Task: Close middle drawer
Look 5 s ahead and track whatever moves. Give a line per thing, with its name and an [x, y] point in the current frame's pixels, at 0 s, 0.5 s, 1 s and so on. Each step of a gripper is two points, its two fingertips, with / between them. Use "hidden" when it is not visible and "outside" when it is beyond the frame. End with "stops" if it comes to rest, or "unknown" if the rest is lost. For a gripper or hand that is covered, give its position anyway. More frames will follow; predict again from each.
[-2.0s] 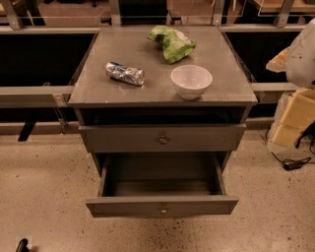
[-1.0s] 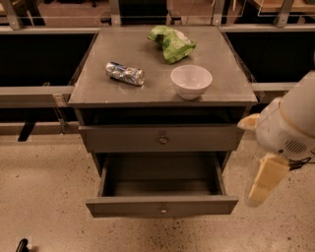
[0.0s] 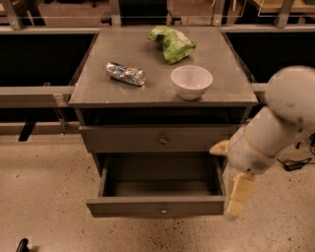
robot gripper: [211, 152]/[230, 217] [185, 176]/[209, 234] [177, 184]/[202, 240] [179, 187]/[201, 242] [184, 186]/[199, 245] [184, 184]/[196, 244] [183, 185]/[194, 244] [183, 197]/[190, 235] [185, 212]/[186, 220] [185, 217]/[185, 220] [185, 217]/[186, 220]

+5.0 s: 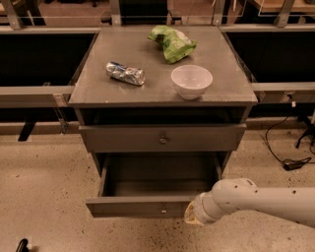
robot gripper: [185, 217]/[186, 220] [184, 217]/[184, 220] [183, 217]/[184, 220] [183, 217]/[183, 220] [183, 217]/[183, 220] [183, 212]/[185, 225] [183, 197]/[191, 243] [182, 197]/[188, 239] [181, 205]/[184, 228] [182, 212]/[182, 218] [183, 213]/[184, 216]

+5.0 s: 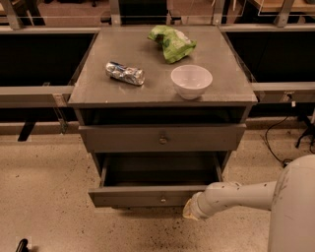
robot gripper: [183, 213]/[184, 216] [183, 211]/[183, 214] [182, 210]/[183, 213] [182, 207]/[184, 218] [183, 198]/[190, 234] [183, 197]/[187, 232] [180, 199]/[181, 220] [180, 206]/[180, 214] [180, 206]/[180, 209] [179, 203]/[180, 206] [179, 199]/[180, 202]

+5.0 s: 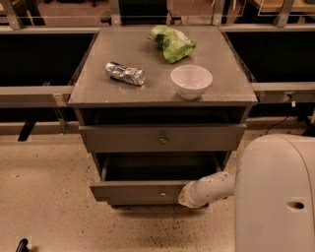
robot gripper: [179, 199]/[180, 202] [179, 199]/[180, 202] [180, 195]/[182, 213] [180, 190]/[184, 223] [180, 190]/[182, 220] [179, 191]/[179, 210] [179, 199]/[179, 202] [178, 201]/[178, 203] [178, 198]/[178, 200] stops

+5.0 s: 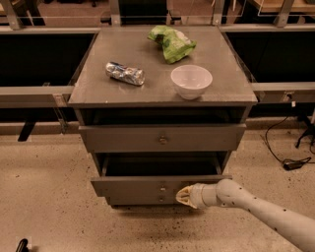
robot gripper: [177, 196]/[177, 199] [174, 196]/[174, 199] [172, 196]/[172, 199] [170, 196]/[170, 199] [169, 198]/[169, 200] [166, 201]/[166, 204] [162, 206]/[162, 209] [161, 204]/[162, 206] [162, 202]/[163, 205] [162, 205]/[162, 208] [159, 212]/[159, 215]

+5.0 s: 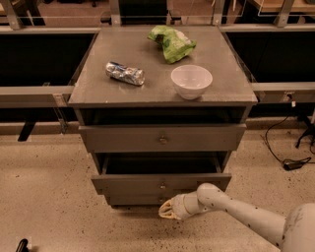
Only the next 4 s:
gray drawer with round knob: [161, 174] [161, 174] [161, 174] [161, 173] [161, 173] [161, 173] [161, 173] [161, 171] [161, 167]
robot gripper: [159, 212]/[159, 215] [156, 216]/[157, 218] [156, 214]/[157, 217] [157, 209]/[158, 212] [156, 209]/[156, 212] [153, 211]/[154, 214] [151, 214]/[151, 216] [151, 208]/[152, 210] [153, 198]/[153, 201]

